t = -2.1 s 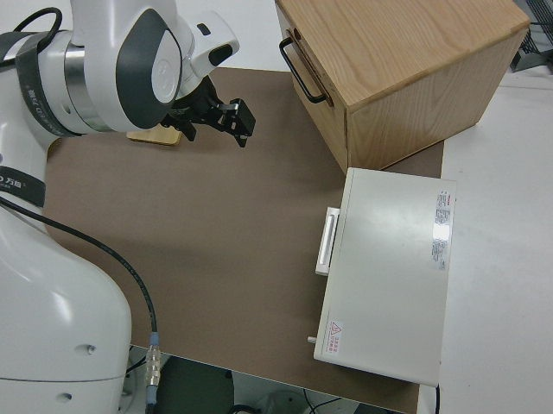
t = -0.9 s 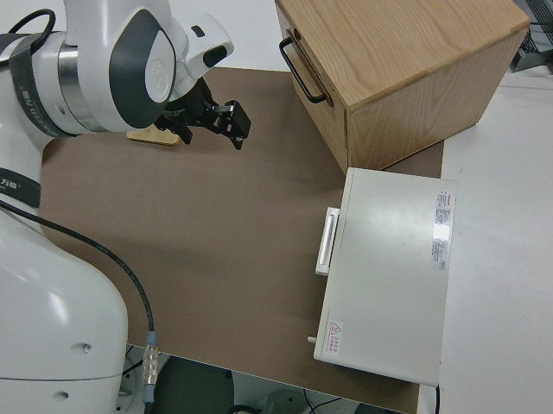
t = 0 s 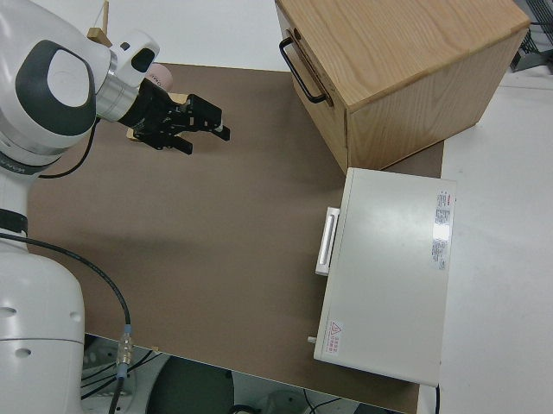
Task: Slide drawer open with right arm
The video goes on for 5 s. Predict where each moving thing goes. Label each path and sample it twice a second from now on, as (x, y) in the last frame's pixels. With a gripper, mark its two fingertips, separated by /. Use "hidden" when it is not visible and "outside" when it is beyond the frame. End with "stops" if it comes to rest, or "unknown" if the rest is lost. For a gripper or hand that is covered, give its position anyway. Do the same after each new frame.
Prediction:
wooden drawer with black handle: (368, 53) (368, 53) (368, 53) (368, 53) (368, 53) (368, 53) (368, 53) (368, 53) (368, 53) (360, 56) (338, 66)
robot's right gripper: (228, 137)/(194, 150) (231, 127)/(211, 151) (224, 119)/(219, 147) (216, 110)/(223, 139) (218, 98)/(232, 126) (249, 80)/(261, 110) (282, 69)/(290, 98) (299, 62)/(306, 89) (310, 64)/(313, 78) (301, 69)/(302, 75) (273, 83)/(274, 89)

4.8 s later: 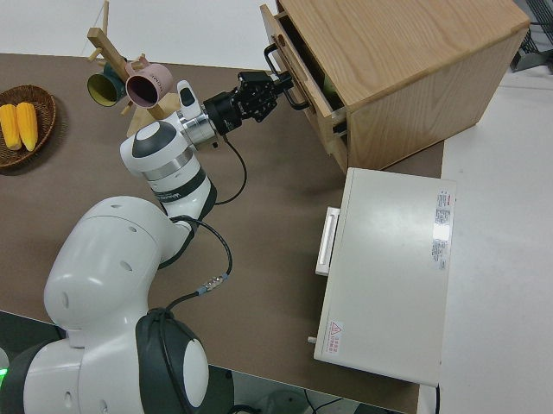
wooden drawer with black handle: (353, 59) (317, 76) (282, 92) (254, 105) stops
green tissue pack: (334, 85) (299, 101) (263, 117) (235, 130) stops
robot's right gripper: (292, 74)/(293, 80) (239, 99)/(241, 104) (196, 120)/(199, 125) (184, 129)/(187, 134) (181, 127)/(185, 135) (151, 118)/(166, 144) (139, 133)/(150, 159) (162, 131)/(151, 157) (193, 162)/(156, 170) (233, 172)/(187, 168) (256, 177)/(208, 169)

